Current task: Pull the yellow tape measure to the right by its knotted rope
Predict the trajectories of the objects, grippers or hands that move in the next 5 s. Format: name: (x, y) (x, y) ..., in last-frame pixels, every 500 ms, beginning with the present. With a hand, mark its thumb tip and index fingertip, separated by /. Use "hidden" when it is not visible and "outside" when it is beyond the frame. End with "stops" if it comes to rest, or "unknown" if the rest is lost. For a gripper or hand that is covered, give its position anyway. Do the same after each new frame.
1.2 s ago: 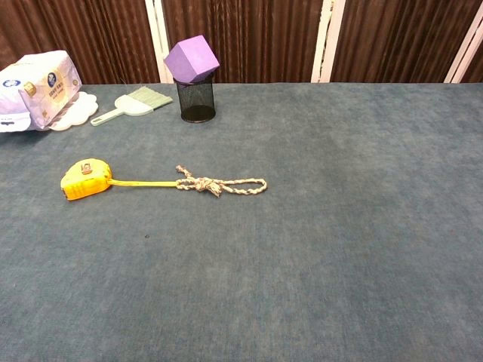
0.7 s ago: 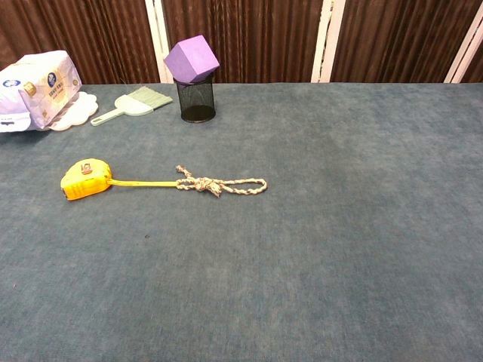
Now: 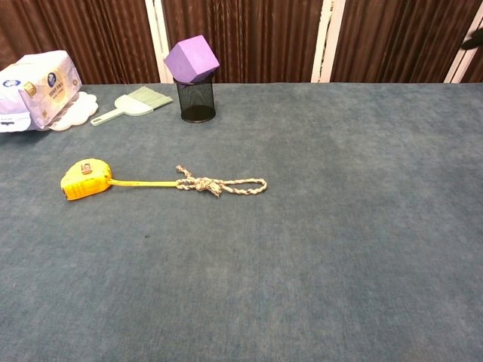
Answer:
yellow tape measure: (89, 179) (89, 179) (89, 179) (89, 179) (89, 179) (89, 179) (89, 179) (90, 179) (103, 181) (155, 183) (249, 183)
knotted rope: (217, 185) (217, 185) (217, 185) (217, 185) (217, 185) (217, 185) (218, 186) (220, 188) (235, 187) (289, 176) (384, 161)
five-fingered robot hand: (481, 117)/(463, 47) (362, 158)/(322, 88) (297, 170)/(270, 128) (272, 190)/(251, 161) (268, 196)/(252, 177) (265, 199)/(255, 186) (265, 201)/(259, 189) (267, 201)/(266, 193) (283, 196)/(286, 193) (340, 179)/(344, 176) (393, 161)/(397, 158)

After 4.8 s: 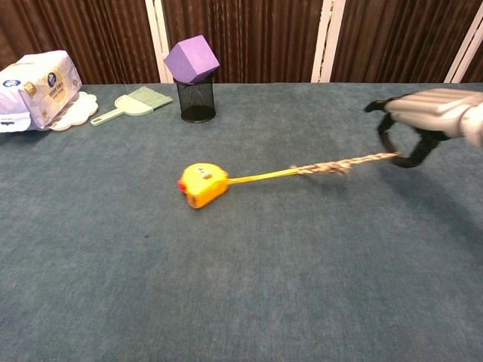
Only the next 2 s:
yellow tape measure: (206, 183) (312, 182) (377, 182) (395, 183) (395, 183)
knotted rope: (342, 164) (447, 156) (474, 164) (478, 172) (478, 173)
five-fingered robot hand: (393, 161)/(397, 158) outside outside outside (464, 143)/(436, 69)

